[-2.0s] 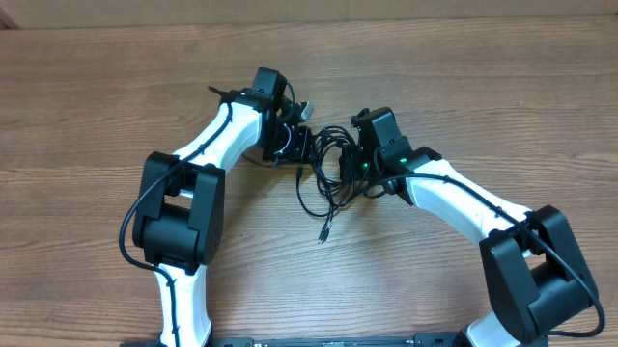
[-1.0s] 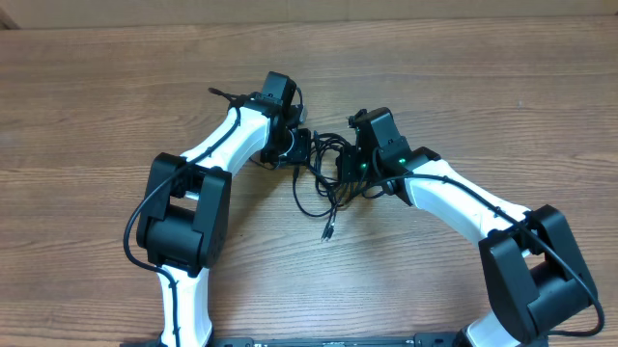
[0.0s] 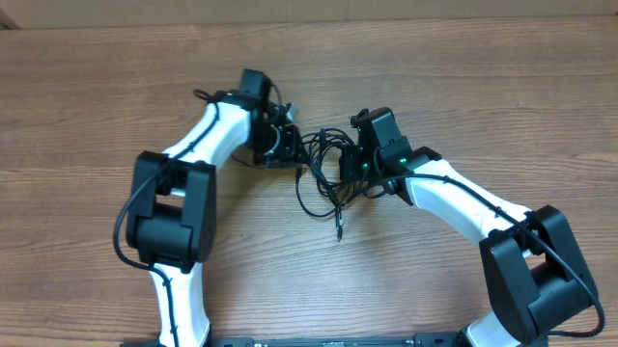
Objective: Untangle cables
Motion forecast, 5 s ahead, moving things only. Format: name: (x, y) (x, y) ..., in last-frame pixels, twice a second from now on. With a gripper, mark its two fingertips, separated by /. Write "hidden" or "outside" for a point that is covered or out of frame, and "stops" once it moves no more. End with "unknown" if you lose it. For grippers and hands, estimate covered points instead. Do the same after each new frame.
robot's left gripper: (298, 162)/(309, 160) (316, 168)/(321, 166) (312, 165)/(312, 165) (287, 146)/(287, 146) (264, 163)/(271, 158) (282, 169)/(296, 165) (302, 169)/(317, 166) (313, 164)/(323, 162) (322, 159)/(322, 159) (306, 141)/(306, 141) (286, 173)/(286, 173)
robot's right gripper: (345, 161)/(345, 161) (345, 162)/(345, 162) (347, 167)/(347, 167) (350, 171)/(350, 171) stops

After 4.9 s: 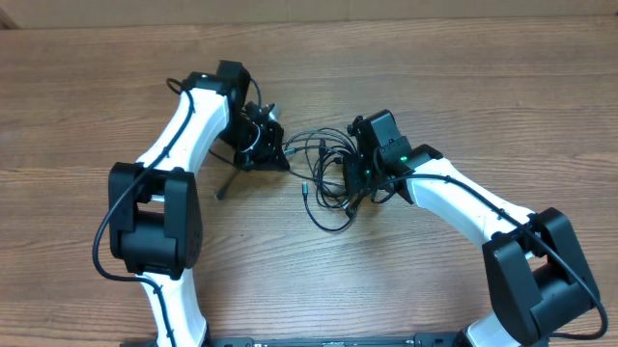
tangled black cables: (323, 172) (324, 176) (324, 176) (326, 176) (328, 176) (328, 176) (325, 172) (321, 171) (317, 173) (311, 180) (322, 185)
robot's left gripper: (287, 168)/(287, 168) (252, 189)/(257, 188) (285, 171)/(294, 169) (318, 170)/(328, 169) (313, 167)/(323, 165) (309, 170)/(318, 169) (319, 161)/(319, 161) (283, 139)/(283, 139) (247, 158)/(249, 157) (236, 159)/(240, 158) (258, 162)/(268, 160)
robot's right gripper: (351, 171)/(351, 171) (353, 171)/(353, 171) (353, 171)/(353, 171) (353, 171)/(353, 171) (353, 171)/(353, 171) (353, 171)/(353, 171) (354, 171)/(354, 171) (353, 171)/(353, 171) (347, 173)/(347, 173) (321, 180)/(346, 179) (352, 180)/(389, 190)

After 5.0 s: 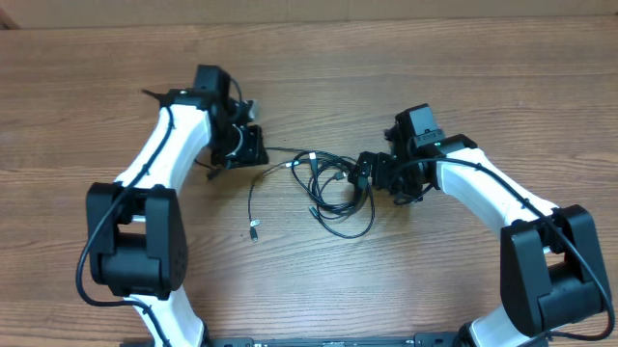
tangled black cables: (322, 185) (323, 186) (323, 187) (313, 170) (305, 162) (298, 159) (296, 156) (296, 154) (298, 157) (313, 176) (320, 179)
robot's left gripper: (258, 162)/(268, 160) (299, 181)/(312, 181) (315, 200)/(319, 199) (310, 167)/(310, 167) (279, 140)/(279, 140) (286, 130)/(286, 130) (295, 126)/(295, 126) (297, 124)/(297, 123) (296, 121)/(297, 121) (292, 123)/(292, 123) (258, 168)/(269, 161)
robot's right gripper: (352, 180)/(389, 190) (361, 187)/(392, 196) (361, 189)/(393, 198) (353, 189)/(381, 197) (338, 184)/(364, 196) (342, 189)/(366, 206) (318, 190)/(332, 208) (317, 183)/(326, 201) (317, 192)/(317, 192) (368, 234)/(368, 234) (389, 219)/(398, 225)

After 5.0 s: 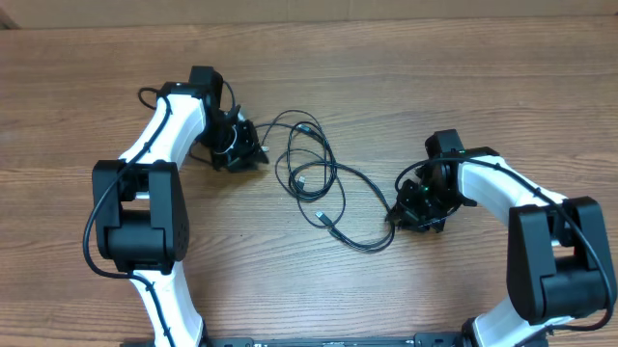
tangled black cables: (320, 179) (322, 179) (322, 182) (322, 185) (320, 172) (301, 142) (289, 149) (288, 156) (292, 170) (289, 169) (286, 169)
robot's left gripper: (258, 168)/(269, 161) (279, 177)/(304, 173) (284, 184)/(308, 182) (281, 190)/(287, 189) (285, 156)/(285, 156) (282, 91)/(282, 91) (289, 108)/(289, 108) (320, 133)/(320, 133) (305, 128)/(305, 128) (246, 119)/(246, 119) (211, 125)/(214, 124)
robot's right gripper: (389, 219)/(398, 225) (385, 203)/(404, 213) (384, 200)/(403, 209) (384, 199)/(402, 208) (378, 193)/(400, 204) (349, 159)/(354, 162) (321, 155)/(331, 160) (288, 146)/(307, 149) (340, 149)/(368, 163) (366, 153)/(398, 171) (338, 164)/(369, 173)

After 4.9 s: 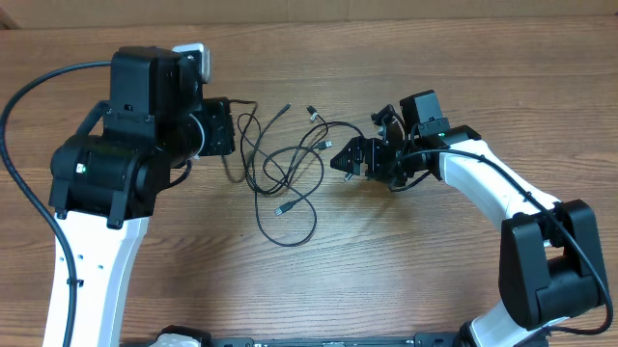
tangled black cables: (286, 168) (288, 176) (290, 185) (291, 188) (291, 188) (296, 185) (304, 182) stops
robot's left gripper: (226, 117)/(226, 117) (197, 152)/(236, 147) (268, 167)/(289, 163) (299, 158)/(319, 157) (304, 145)/(317, 144) (317, 150)/(317, 150) (333, 123)/(337, 124) (335, 141)/(346, 142) (274, 140)/(287, 141) (239, 163)/(249, 161) (240, 156)/(250, 155)
robot's right gripper: (335, 165)/(365, 173) (352, 171)/(388, 180) (365, 170)/(404, 179) (373, 175)/(413, 185) (374, 174)/(414, 185) (374, 174)/(414, 184) (374, 174)/(414, 184) (389, 167)/(427, 184) (374, 171)/(391, 180) (355, 166)/(367, 172) (352, 167)/(358, 169)

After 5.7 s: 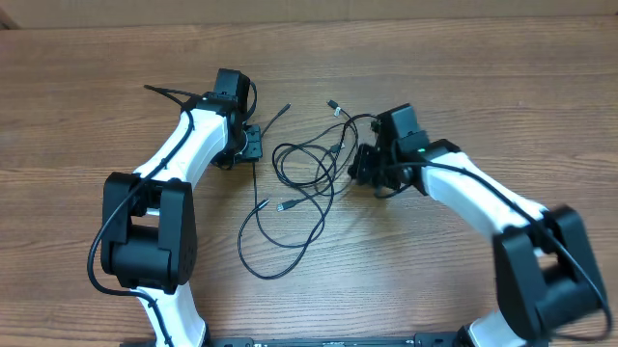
tangled black cables: (305, 181) (304, 184) (317, 217) (328, 222) (329, 222) (329, 222) (329, 222) (319, 209) (309, 204) (299, 202) (294, 201)
robot's left gripper: (237, 157)/(252, 155) (237, 156)/(253, 154) (236, 156)/(254, 154) (237, 157)/(258, 154) (271, 157)/(294, 157) (309, 177)/(325, 180) (301, 169)/(319, 171) (294, 168)/(295, 168) (269, 71)/(269, 71) (272, 84)/(272, 84) (270, 156)/(270, 156)
robot's right gripper: (351, 169)/(351, 169) (332, 123)/(332, 123) (363, 94)/(363, 94) (376, 108)/(376, 108) (389, 159)/(412, 169) (380, 170)/(415, 186) (379, 175)/(418, 193) (369, 182)/(408, 198) (340, 191)/(378, 195) (348, 172)/(386, 186) (351, 169)/(389, 185)

